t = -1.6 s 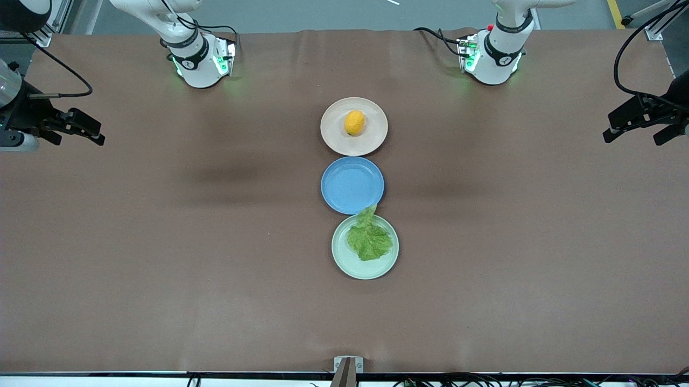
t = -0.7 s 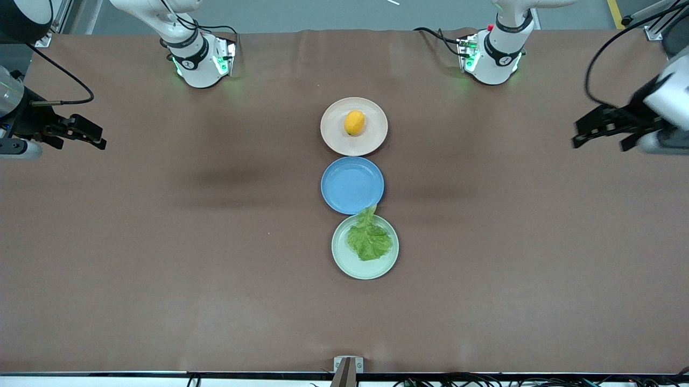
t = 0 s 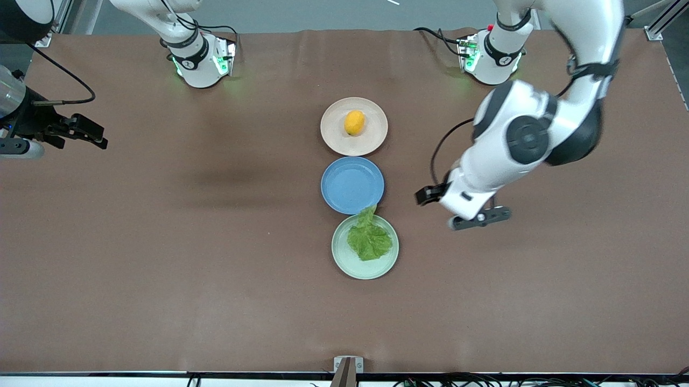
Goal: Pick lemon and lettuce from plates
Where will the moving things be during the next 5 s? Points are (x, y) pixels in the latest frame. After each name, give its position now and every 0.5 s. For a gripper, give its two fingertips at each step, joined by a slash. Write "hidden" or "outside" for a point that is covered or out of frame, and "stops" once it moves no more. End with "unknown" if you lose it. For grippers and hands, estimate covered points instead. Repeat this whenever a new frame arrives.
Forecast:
yellow lemon: (354, 123) (354, 123) (354, 123) (354, 123) (354, 123) (354, 123) (354, 123) (354, 123) (354, 125) (351, 130) (300, 154)
green lettuce leaf: (368, 236) (368, 236) (368, 236) (368, 237) (367, 238) (366, 240) (364, 242) (389, 237) (422, 228) (470, 222) (484, 218)
robot's left gripper: (423, 202)/(456, 195) (375, 226)/(400, 211) (365, 242)/(383, 222) (365, 242)/(380, 224) (367, 240)/(377, 227) (369, 238)/(374, 232) (370, 238)/(370, 238) (369, 246)/(370, 246) (422, 232)/(422, 232) (474, 224)/(474, 223) (488, 219)/(488, 219)
robot's right gripper: (65, 145)/(105, 146) (79, 154)/(117, 154) (122, 159)/(157, 161) (213, 140)/(245, 147) (301, 118)/(329, 125) (329, 120)/(354, 128) (334, 116)/(359, 124) (338, 113)/(362, 122) (344, 117)/(367, 125) (346, 128)/(361, 133) (292, 149)/(310, 157)

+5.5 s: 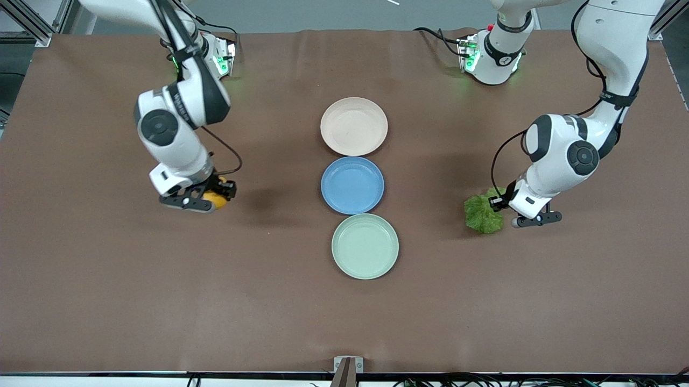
yellow lemon: (215, 196) (197, 210) stops
robot's left gripper: (494, 210)/(495, 210) (499, 208)/(503, 208) (504, 218)/(528, 217) (534, 197)/(570, 194) (568, 180)/(609, 176) (603, 155)/(648, 151) (602, 145)/(648, 142) stops
robot's right gripper: (209, 194)/(229, 197) (189, 210)/(207, 211) (191, 211)/(209, 210) (177, 213)/(204, 212) (146, 210)/(177, 210) (96, 206)/(132, 204) (72, 200)/(111, 199) (66, 201)/(106, 200) (74, 188)/(113, 186) (78, 164)/(116, 162) (73, 161)/(112, 160)

